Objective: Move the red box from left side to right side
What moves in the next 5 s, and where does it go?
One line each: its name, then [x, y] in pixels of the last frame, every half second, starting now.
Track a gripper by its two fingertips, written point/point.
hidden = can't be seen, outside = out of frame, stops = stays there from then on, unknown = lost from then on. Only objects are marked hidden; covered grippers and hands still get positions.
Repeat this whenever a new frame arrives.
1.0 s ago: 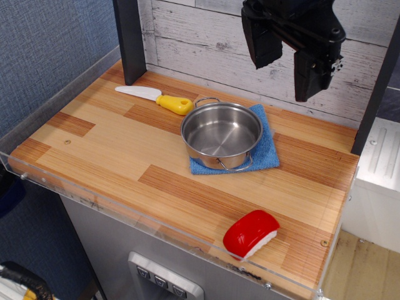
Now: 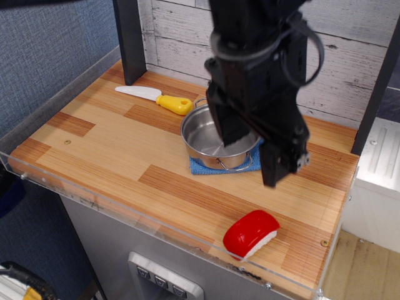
red and white toy sushi: [251, 234] [251, 234] [251, 234] [251, 234] [248, 231] [249, 230] [265, 219] [229, 158] [171, 126] [124, 104] [109, 97]
black robot gripper: [228, 144]/[271, 186] [227, 180]/[269, 223] [222, 214]/[260, 259] [211, 221]/[247, 261] [214, 224]/[249, 259] [220, 232]/[246, 259] [237, 223]/[262, 251] [197, 165]/[223, 191] [142, 136]/[169, 156] [101, 115]/[127, 128] [88, 111]/[113, 119]

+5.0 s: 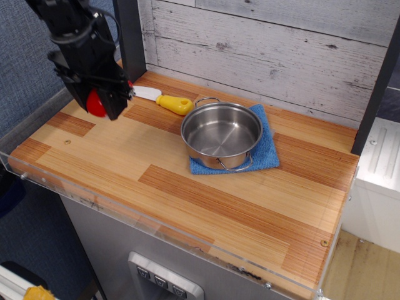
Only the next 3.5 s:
red and white toy sushi: [109, 97] [113, 105] [114, 120] stops
black robot gripper: [88, 111]/[113, 119] [95, 116]/[119, 123] [96, 129]/[120, 137] [93, 131]/[122, 140] [89, 133]/[126, 143] [87, 118]/[124, 129] [76, 79]/[119, 92] [73, 64]/[117, 79]

